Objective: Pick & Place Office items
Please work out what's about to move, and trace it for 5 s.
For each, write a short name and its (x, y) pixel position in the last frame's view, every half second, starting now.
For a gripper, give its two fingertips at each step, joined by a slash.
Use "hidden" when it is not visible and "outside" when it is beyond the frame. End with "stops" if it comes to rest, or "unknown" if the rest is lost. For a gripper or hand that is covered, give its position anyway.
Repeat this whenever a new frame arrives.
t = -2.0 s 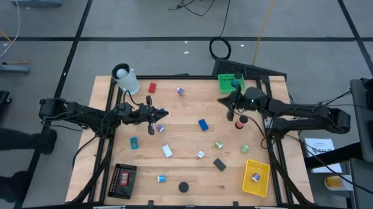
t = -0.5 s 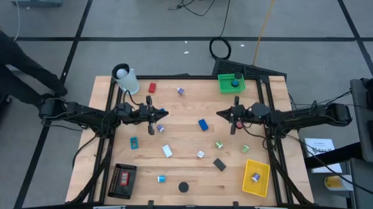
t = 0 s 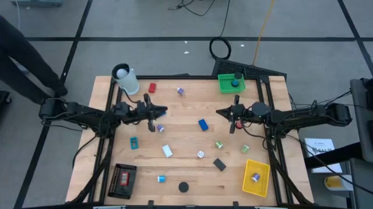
purple thread spool: (160, 128) (160, 128) (160, 128) hidden hidden hidden hidden hidden hidden hidden (182, 139)
robot's left gripper: (167, 107)/(168, 108) (164, 105)/(164, 105) (158, 116)/(158, 116) (160, 117)/(161, 126) (163, 120)/(162, 131) (164, 124)/(162, 134) (162, 126)/(160, 134) (159, 131)/(159, 136) (159, 131)/(159, 140) (166, 130)/(166, 134) (185, 137)/(183, 142)
robot's right gripper: (216, 111)/(216, 111) (216, 111)/(216, 111) (216, 110)/(216, 110) (216, 110)/(216, 110) (216, 111)/(216, 111) (216, 111)/(216, 111) (216, 111)/(216, 111) (216, 111)/(216, 111) (216, 111)/(216, 111) (216, 111)/(216, 111) (207, 123)/(207, 121)

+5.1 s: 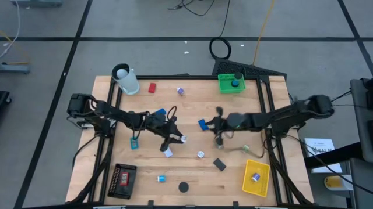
purple thread spool: (182, 139) (181, 144) (181, 145) (181, 145) hidden hidden hidden hidden hidden (258, 183) (258, 183)
robot's left gripper: (184, 138)/(183, 143) (182, 143)/(180, 148) (182, 143)/(180, 148) (182, 143)/(180, 148) (184, 139)/(180, 149) (181, 133)/(179, 142) (179, 135)/(178, 140) (179, 135)/(178, 140) (179, 135)/(178, 140) (180, 129)/(180, 133) (182, 126)/(182, 126)
robot's right gripper: (202, 128)/(202, 125) (189, 148)/(187, 137) (182, 147)/(178, 139) (181, 147)/(178, 142) (183, 147)/(180, 143) (212, 153)/(211, 147) (247, 174)/(249, 168) (253, 172)/(256, 167) (253, 176)/(256, 170) (236, 164)/(236, 164) (204, 141)/(204, 141)

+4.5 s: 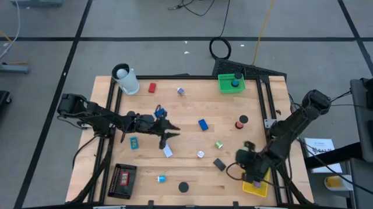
white eraser: (167, 151) (167, 151) (167, 151) (167, 151) (167, 151) (167, 151) (164, 154) (162, 156) (158, 159) (147, 165) (136, 170)
robot's left gripper: (180, 129)/(180, 133) (182, 126)/(182, 126) (181, 127)/(181, 128) (177, 142)/(177, 144) (171, 148)/(170, 155) (171, 145)/(168, 157) (171, 147)/(166, 157) (168, 150)/(166, 156) (155, 165)/(154, 171) (133, 180)/(136, 186) (125, 175)/(129, 179)
robot's right gripper: (236, 164)/(236, 164) (204, 141)/(204, 141) (202, 111)/(202, 110) (202, 107)/(202, 107) stops

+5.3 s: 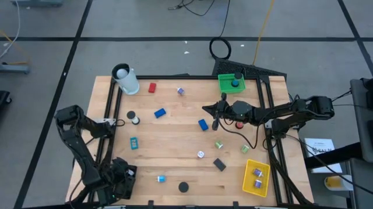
robot's left gripper: (126, 172)/(131, 175) (127, 172)/(134, 177) (137, 162)/(139, 167) (169, 152)/(169, 152) (183, 136)/(183, 136) (185, 124)/(185, 124) (179, 124)/(179, 124) (160, 123)/(160, 124) stops
robot's right gripper: (202, 107)/(202, 107) (202, 107)/(202, 107) (202, 107)/(202, 107) (202, 107)/(202, 107) (202, 107)/(202, 107) (202, 107)/(202, 107) (202, 107)/(202, 107) (202, 107)/(202, 107) (202, 107)/(202, 107) (201, 106)/(201, 106) (213, 115)/(213, 115)

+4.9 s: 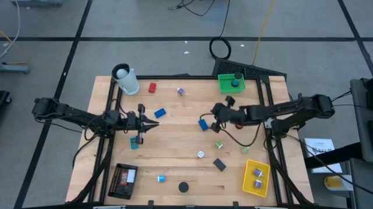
robot's right gripper: (211, 112)/(211, 111) (223, 133)/(223, 133) (220, 143)/(223, 138) (217, 146)/(222, 138) (217, 149)/(221, 143) (218, 150)/(221, 144) (220, 149)/(222, 145) (227, 159)/(229, 155) (252, 174)/(256, 171) stops

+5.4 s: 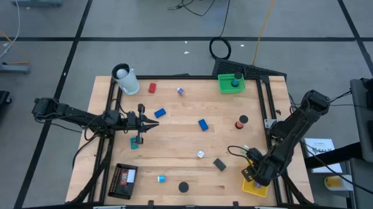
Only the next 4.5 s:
robot's left gripper: (159, 122)/(159, 124) (159, 122)/(159, 124) (159, 122)/(159, 124) (159, 122)/(159, 124) (159, 122)/(159, 124) (159, 122)/(159, 123) (164, 123)/(164, 124) (160, 130)/(160, 130) (152, 135)/(153, 140) (136, 143)/(140, 150)
robot's right gripper: (250, 175)/(256, 171) (243, 164)/(244, 163) (223, 154)/(223, 153) (203, 145)/(203, 145) (201, 132)/(201, 132) (201, 128)/(201, 128) (217, 123)/(217, 123) (224, 122)/(224, 122) stops

